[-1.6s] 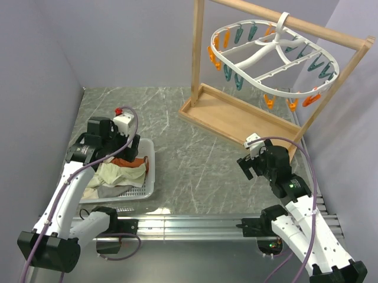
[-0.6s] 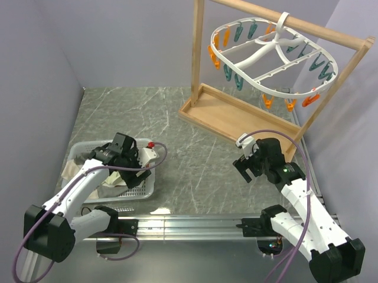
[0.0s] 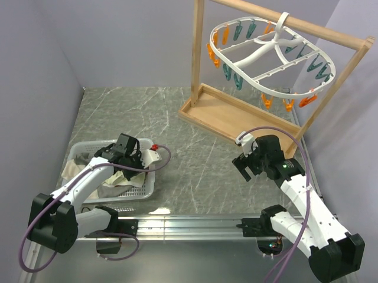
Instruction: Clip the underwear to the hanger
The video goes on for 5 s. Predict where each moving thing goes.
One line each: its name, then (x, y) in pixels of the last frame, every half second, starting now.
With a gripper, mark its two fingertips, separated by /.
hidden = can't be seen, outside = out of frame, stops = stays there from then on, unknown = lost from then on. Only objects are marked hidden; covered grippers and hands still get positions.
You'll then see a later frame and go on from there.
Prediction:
pale green underwear: (121, 175) (134, 157) (146, 138) (172, 146) (207, 170) (200, 175) (183, 174) stops
robot's left gripper: (137, 174)/(137, 174) (139, 156)/(139, 156) (141, 120)/(141, 120) (170, 128)/(170, 128) (202, 149)/(202, 149) (174, 151)/(178, 154) (172, 130)/(181, 142) (176, 143)/(185, 151) (177, 139)/(187, 146) (184, 156)/(192, 162) (186, 151)/(186, 151)
robot's right gripper: (242, 171)/(256, 157) (240, 167)/(255, 153) (239, 166)/(253, 152) (238, 166)/(252, 152) (249, 161)/(265, 151) (250, 169)/(261, 161) (234, 178)/(241, 171) (214, 190)/(218, 180) (207, 194)/(211, 183) (209, 194)/(210, 191) (214, 184)/(214, 184)

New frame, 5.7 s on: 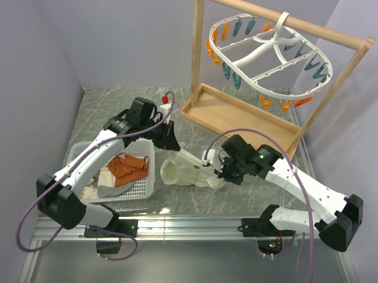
pale green underwear: (190, 170) (193, 165) (199, 163) (202, 164) (202, 164) (199, 162) (197, 160) stops
robot's left gripper: (179, 148)/(179, 148) (183, 135)/(183, 135) (167, 137)/(181, 139) (184, 134)/(193, 137) (199, 144)/(206, 149) (201, 149)/(201, 149) (187, 135)/(187, 135) (187, 137)/(190, 137) (195, 134)/(200, 136) (196, 139)/(201, 141) (194, 137)/(200, 140)
robot's right gripper: (227, 180)/(227, 180) (228, 162)/(228, 162) (230, 165)/(230, 165) (235, 168)/(235, 168) (235, 169)/(235, 169) (235, 170)/(235, 170) (232, 167)/(232, 167) stops

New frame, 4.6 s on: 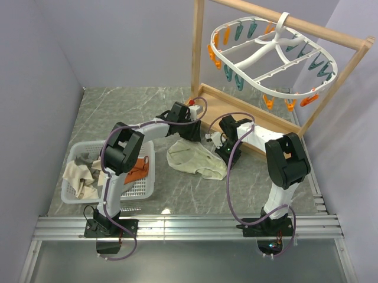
pale green underwear: (196, 159) (196, 159) (196, 159) (196, 159) (196, 159) (194, 160) (193, 153) (190, 151) (190, 151) (196, 149) (202, 157)
robot's left gripper: (195, 138)/(200, 141) (194, 137)/(199, 140) (195, 137)/(200, 140) (191, 129)/(197, 132) (192, 136)/(198, 139) (192, 139)/(192, 139) (182, 131)/(182, 131) (182, 131)/(182, 131) (181, 131)/(181, 131) (176, 132)/(176, 132) (177, 135)/(177, 135)
robot's right gripper: (230, 168)/(230, 168) (230, 168)/(230, 168) (226, 163)/(227, 161) (228, 164)/(234, 160) (231, 168)/(238, 167) (229, 166)/(236, 165) (222, 155)/(228, 156) (220, 151)/(225, 153) (218, 150)/(222, 152) (227, 145)/(227, 145) (242, 145)/(242, 145)

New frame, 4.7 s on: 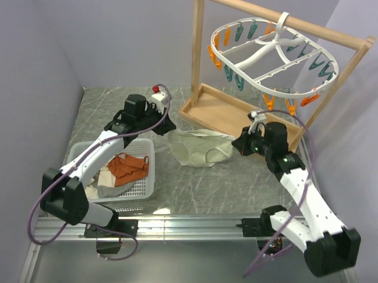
pale green underwear: (200, 147) (205, 167) (207, 177) stops
robot's left gripper: (175, 127)/(175, 127) (177, 148)/(177, 148) (183, 158)/(183, 158) (184, 144)/(189, 147) (174, 122)/(189, 130) (192, 112)/(203, 126) (225, 110)/(232, 127) (246, 94)/(249, 108) (251, 94)/(253, 105) (255, 94)/(256, 104) (258, 99)/(258, 106)
robot's right gripper: (233, 142)/(233, 142) (247, 156)/(247, 156) (236, 165)/(236, 165) (233, 163)/(242, 156) (240, 160)/(256, 147) (250, 157)/(269, 145) (251, 134)/(270, 126) (253, 109)/(270, 105) (252, 102)/(267, 100) stops

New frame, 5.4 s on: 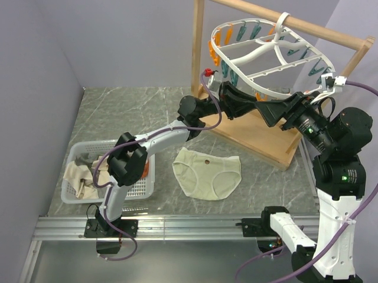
white oval hanger with orange and teal clips: (272, 58) (273, 57) (273, 55) (273, 56) (274, 54) (275, 53) (272, 52) (269, 51) stops
robot's left gripper: (261, 101)/(261, 104) (265, 108)/(266, 110) (269, 109)/(270, 111) (270, 110)/(271, 113) (271, 111)/(273, 113) (272, 112)/(273, 114) (251, 119)/(254, 129) (225, 155)/(230, 167) (221, 155)/(231, 165) (226, 161)/(242, 166) (220, 165)/(235, 170)
robot's right gripper: (257, 100)/(270, 99) (266, 106)/(280, 107) (270, 106)/(283, 107) (270, 103)/(283, 105) (270, 101)/(282, 104) (276, 102)/(278, 103) (276, 102)/(276, 102) stops

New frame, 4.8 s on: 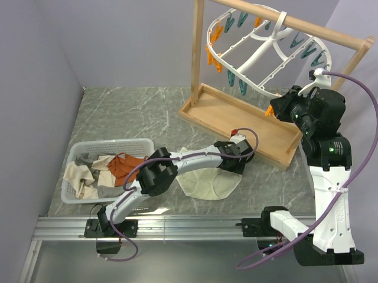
pale green underwear: (207, 175) (203, 177) (199, 179) (199, 180) (198, 179) (195, 179) (206, 163) (227, 143) (233, 133) (235, 128) (236, 127)
robot's left gripper: (220, 166)/(236, 170) (223, 164)/(228, 166) (215, 166)/(224, 169) (218, 164)/(235, 172) (216, 166)/(229, 171) (218, 164)/(218, 164) (216, 149)/(216, 149) (231, 128)/(231, 128) (240, 116)/(240, 116) (243, 111)/(243, 111) (245, 112)/(245, 112)
robot's right gripper: (273, 101)/(275, 101) (274, 101)/(275, 101) (274, 101)/(275, 101) (273, 101)/(274, 101) (273, 101)/(274, 101) (272, 101)/(274, 102) (268, 102)/(269, 102) (264, 101)/(265, 102) (260, 101)/(261, 102) stops

